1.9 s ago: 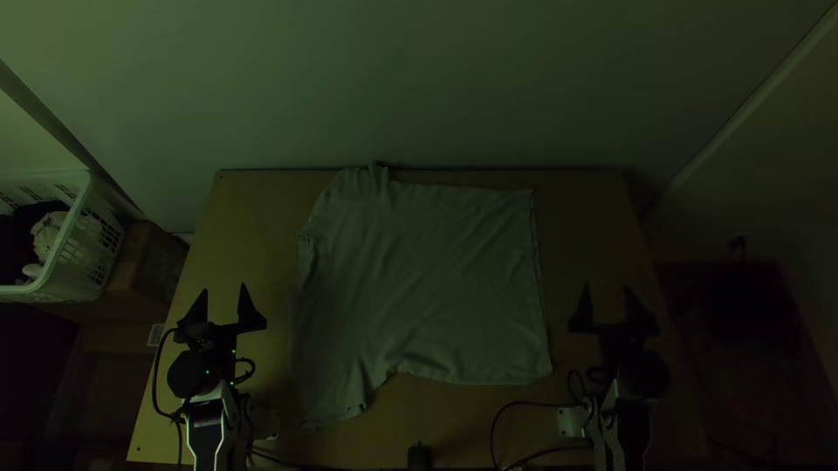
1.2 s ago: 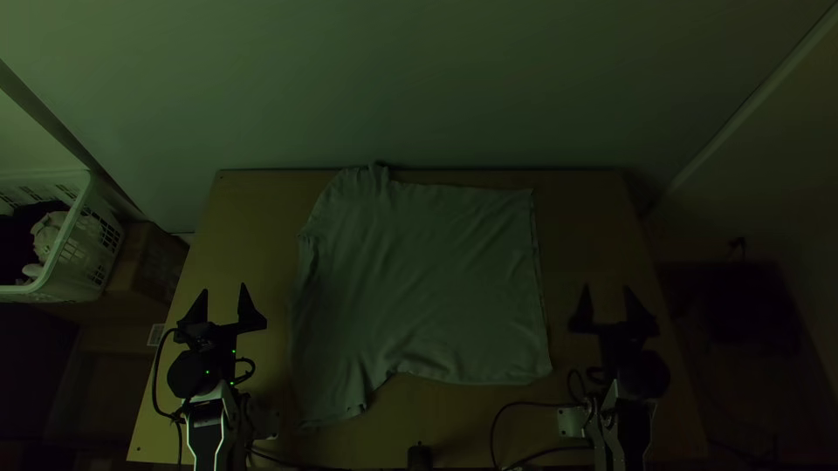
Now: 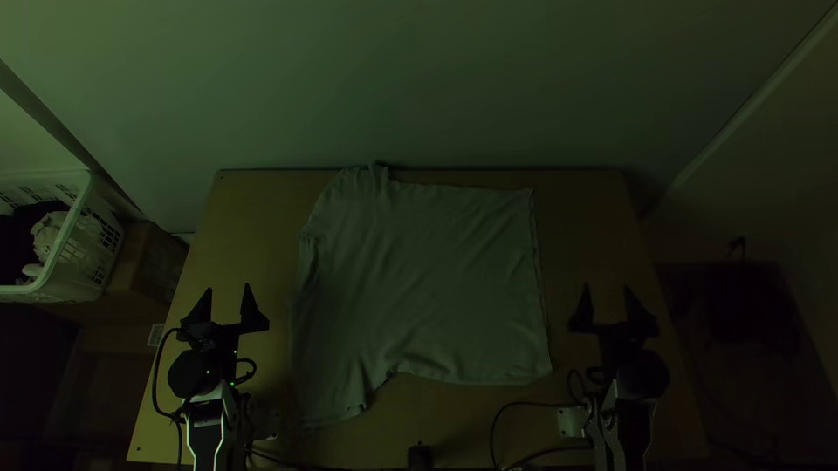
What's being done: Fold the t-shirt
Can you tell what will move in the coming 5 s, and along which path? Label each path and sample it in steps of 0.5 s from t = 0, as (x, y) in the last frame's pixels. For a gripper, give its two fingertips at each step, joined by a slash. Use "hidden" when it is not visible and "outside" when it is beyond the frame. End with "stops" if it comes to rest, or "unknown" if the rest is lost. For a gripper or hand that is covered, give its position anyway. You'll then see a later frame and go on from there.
robot's left gripper: (212, 289)/(253, 284) (211, 290)/(252, 285) (194, 264)/(239, 259) (195, 227)/(241, 225) (208, 185)/(253, 184) (249, 155)/(288, 158) (285, 146)/(319, 149) (299, 165)/(329, 167) (310, 177)/(340, 180) (316, 181)/(345, 184) (317, 184)/(345, 186)
robot's right gripper: (583, 282)/(625, 285) (587, 282)/(631, 284) (597, 264)/(644, 266) (600, 229)/(647, 229) (592, 189)/(637, 189) (578, 164)/(620, 164) (549, 159)/(586, 158) (530, 166)/(565, 168) (521, 176)/(554, 179) (521, 177)/(554, 180) (516, 182)/(547, 187)

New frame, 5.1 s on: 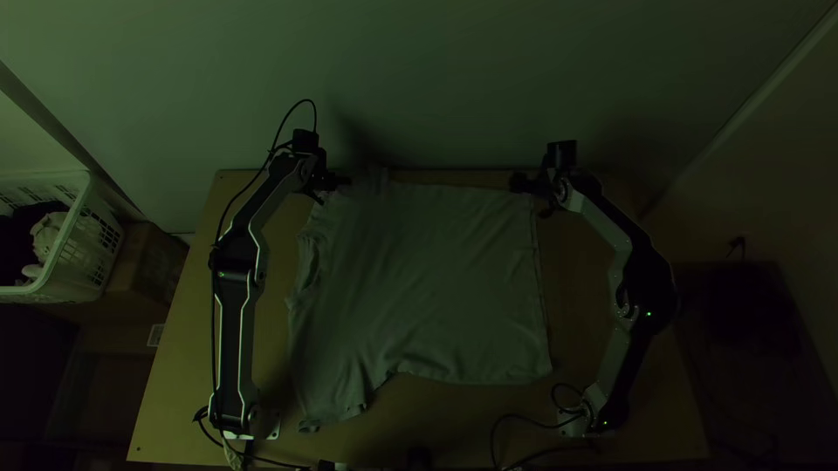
grey t-shirt: (412, 288) (412, 288) (412, 288) (412, 287) (411, 287) (411, 292) (411, 299) (411, 305) stops
robot's left gripper: (316, 182)/(345, 184) (314, 174)/(344, 175) (308, 179)/(338, 179) (296, 173)/(326, 172) (308, 181)/(308, 181) (304, 196)/(304, 196) (292, 211)/(297, 210) (281, 234)/(308, 231) (283, 253)/(315, 250) (268, 242)/(302, 241) (259, 300)/(296, 302)
robot's right gripper: (514, 181)/(545, 187) (514, 180)/(543, 189) (511, 184)/(539, 192) (513, 175)/(542, 183) (516, 176)/(546, 183) (520, 188)/(551, 194) (516, 202)/(549, 206) (519, 220)/(552, 224) (520, 244)/(553, 247) (536, 233)/(572, 238) (560, 247)/(601, 255)

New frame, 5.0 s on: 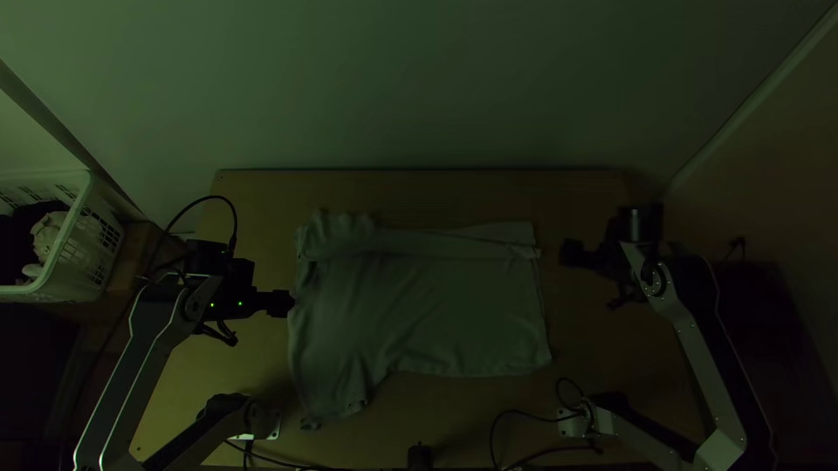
grey t-shirt: (411, 306) (411, 306) (411, 306) (411, 306) (411, 306) (411, 305) (410, 300) (408, 285) (408, 270) (408, 260) (409, 257)
robot's left gripper: (259, 300)/(296, 302) (266, 352)/(303, 351) (271, 382)/(308, 377) (273, 379)/(311, 379) (282, 357)/(319, 357) (279, 347)/(316, 345) (272, 332)/(308, 327) (262, 306)/(299, 298) (284, 277)/(284, 277) (275, 248)/(303, 240) (289, 236)/(318, 225)
robot's right gripper: (560, 247)/(601, 255) (546, 289)/(587, 298) (543, 309)/(584, 319) (534, 330)/(574, 339) (532, 353)/(571, 360) (523, 357)/(561, 362) (528, 347)/(566, 351) (530, 306)/(569, 314) (530, 270)/(567, 279) (524, 240)/(558, 248) (524, 211)/(556, 219)

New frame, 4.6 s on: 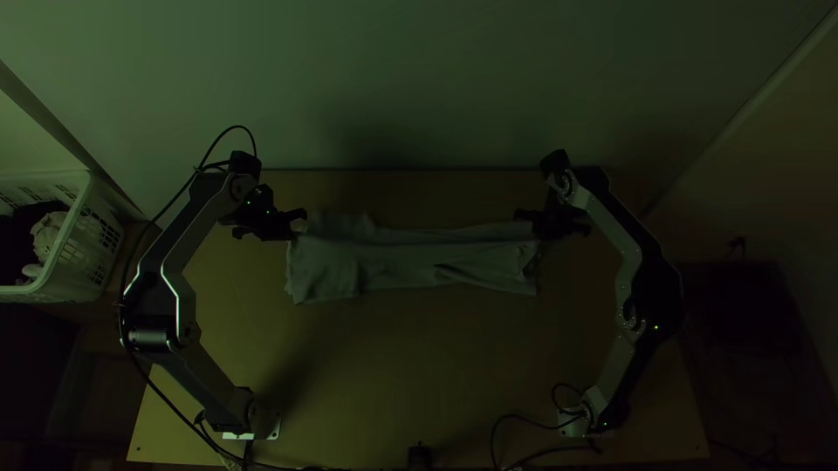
grey t-shirt: (409, 258) (409, 257) (409, 255) (409, 255) (409, 255) (409, 255) (405, 256) (366, 257) (323, 259) (330, 258) (354, 255)
robot's left gripper: (290, 239)/(290, 239) (291, 234)/(319, 221) (280, 239)/(302, 223) (270, 261)/(288, 248) (275, 264)/(292, 256) (310, 261)/(328, 255) (324, 261)/(347, 255) (266, 265)/(292, 253) (195, 261)/(227, 251) (251, 234)/(287, 236) (313, 229)/(348, 236)
robot's right gripper: (523, 235)/(557, 243) (531, 206)/(563, 214) (536, 182)/(571, 191) (548, 143)/(588, 155) (551, 150)/(593, 160) (547, 156)/(589, 166) (542, 166)/(583, 174) (542, 167)/(582, 174) (548, 172)/(589, 178) (555, 178)/(596, 183) (566, 189)/(606, 196)

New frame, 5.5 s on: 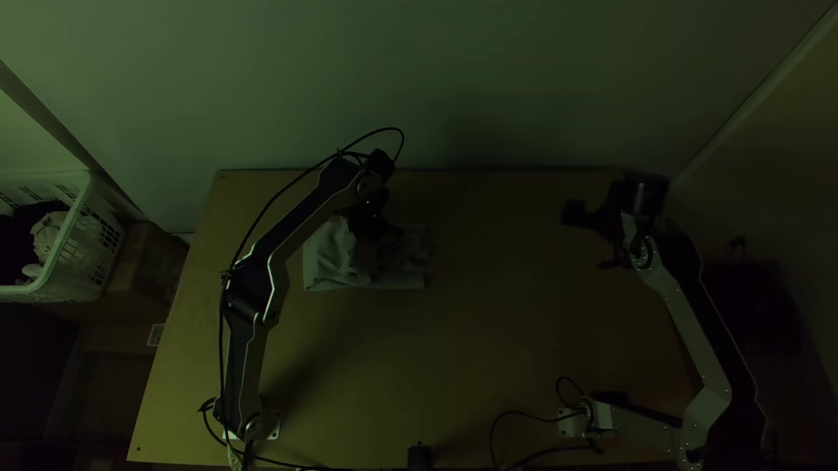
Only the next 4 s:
robot's left gripper: (357, 233)/(389, 246) (417, 234)/(448, 249) (383, 201)/(416, 212) (291, 163)/(331, 168) (220, 190)/(265, 191) (182, 232)/(232, 231) (197, 275)/(244, 273) (223, 293)/(264, 291) (216, 294)/(258, 291)
robot's right gripper: (565, 202)/(604, 209) (547, 224)/(585, 228) (551, 207)/(590, 210) (592, 171)/(641, 170) (629, 190)/(687, 189) (619, 242)/(675, 239) (601, 273)/(651, 272) (580, 282)/(619, 287) (593, 282)/(631, 292)

